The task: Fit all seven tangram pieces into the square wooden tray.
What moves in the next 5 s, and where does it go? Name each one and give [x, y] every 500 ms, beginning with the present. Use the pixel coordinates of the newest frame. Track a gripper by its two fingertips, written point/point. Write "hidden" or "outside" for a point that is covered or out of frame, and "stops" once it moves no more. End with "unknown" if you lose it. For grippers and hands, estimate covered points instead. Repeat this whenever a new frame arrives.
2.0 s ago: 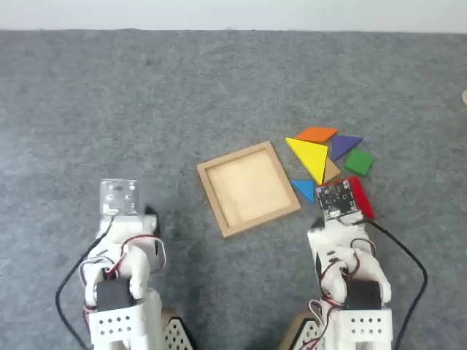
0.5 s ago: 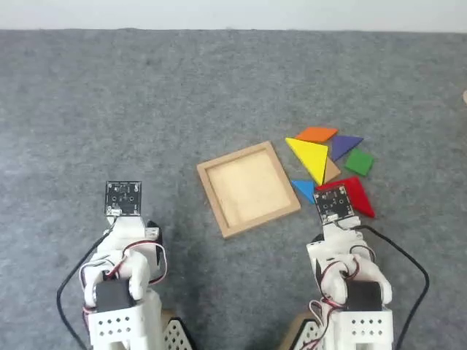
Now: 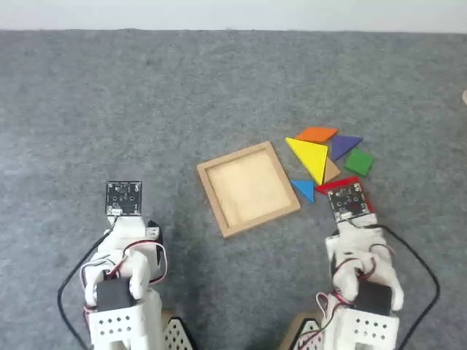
large red triangle: [350, 193] [350, 193] [350, 193] [350, 193] [350, 192] [355, 189] [355, 188] [353, 191] [345, 192] [333, 183] [324, 183]
large yellow triangle: [312, 156] [312, 156] [312, 156] [312, 156] [310, 155] [309, 153] [309, 153] [309, 153] [307, 150] [303, 144] [301, 142]
small tan triangle: [331, 171] [331, 171] [331, 171] [331, 171] hidden [329, 168] [329, 167] [329, 167] [328, 166] [325, 163] [325, 162]
right gripper: [341, 235]/[349, 233] [356, 219]/[363, 218] [349, 192]/[362, 185] [339, 197]/[359, 182] [339, 197]/[361, 180] [348, 197]/[367, 182] [347, 196]/[366, 182] [346, 201]/[364, 186] [346, 206]/[361, 192] [348, 198]/[357, 189] [347, 190]/[355, 183]

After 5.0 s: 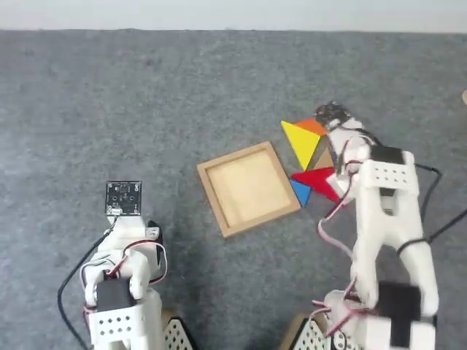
large red triangle: [324, 183] [324, 183] [324, 183] [338, 195] [344, 201] stops
right gripper: [347, 190]/[355, 183] [328, 187]/[343, 176] [319, 189]/[337, 173] [333, 195]/[350, 180] [334, 202]/[353, 186] [333, 207]/[354, 190] [336, 209]/[356, 192] [338, 211]/[357, 194] [337, 211]/[356, 194] stops

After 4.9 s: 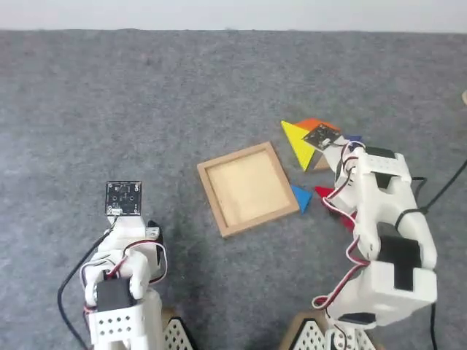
large red triangle: [344, 203] [341, 187] [285, 152] [237, 171] [229, 180] [226, 185] [226, 188] stops
right gripper: [339, 211]/[357, 195] [335, 194]/[354, 178] [279, 159]/[298, 143] [230, 178]/[248, 163] [221, 186]/[240, 172] [218, 191]/[238, 177] [218, 192]/[239, 178] [219, 194]/[241, 179] [219, 195]/[242, 180] [236, 174]/[257, 161] [244, 184]/[261, 174]

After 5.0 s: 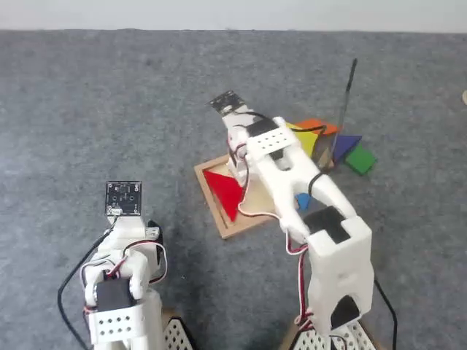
square wooden tray: [246, 190] [245, 192] [244, 193] [243, 196] [241, 203] [253, 209] [260, 213] stops
large red triangle: [225, 191] [224, 195] [223, 198] [222, 202] [217, 206] [230, 212] [237, 215] stops
right gripper: [244, 184]/[261, 174] [249, 185]/[265, 175] [255, 186]/[269, 177] [261, 188]/[274, 180] [274, 197]/[285, 191] [286, 196]/[297, 191] [311, 179]/[323, 174] [332, 153]/[345, 148] [345, 159]/[359, 155] [334, 157]/[350, 152] [302, 141]/[322, 133]

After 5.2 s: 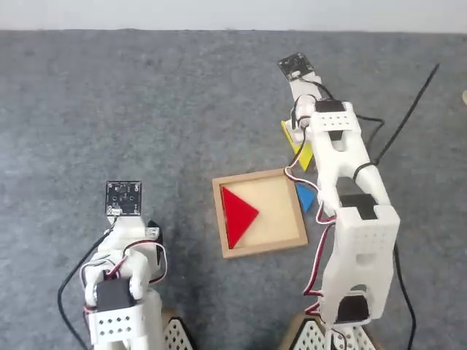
large yellow triangle: [301, 142] [304, 148] [307, 166] [314, 176] [320, 187] [321, 190] [322, 192] [323, 192] [323, 191] [323, 188] [323, 185]
green square: hidden [360, 160] [366, 162] hidden hidden [398, 182] stops
small tan triangle: [325, 162] hidden hidden hidden [352, 187] hidden hidden hidden hidden hidden hidden
small blue triangle: [305, 196] [305, 196] [305, 196] [305, 199] [305, 201] [305, 204] [306, 208] [307, 211] stops
right gripper: [301, 144]/[321, 135] [301, 144]/[321, 134] [306, 153]/[325, 143] [321, 160]/[339, 150] [335, 167]/[353, 157] [310, 190]/[331, 178] [313, 193]/[332, 183] [315, 197]/[334, 186] [315, 197]/[335, 185] [316, 194]/[336, 181] [316, 191]/[337, 177]

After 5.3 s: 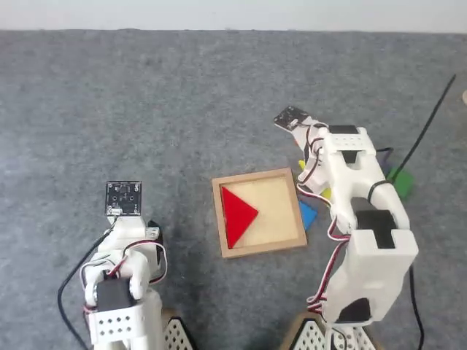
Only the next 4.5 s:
large yellow triangle: [323, 183] [323, 183] [323, 183] [324, 185] [325, 185] [325, 185] [325, 185] [325, 185] [330, 197] [337, 209]
right gripper: [317, 190]/[337, 175] [317, 189]/[337, 174] [318, 188]/[337, 174] [319, 183]/[339, 171] [317, 185]/[338, 172] [316, 188]/[337, 174] [317, 189]/[337, 174] [318, 187]/[337, 174] [323, 186]/[338, 175] [337, 187]/[351, 177]

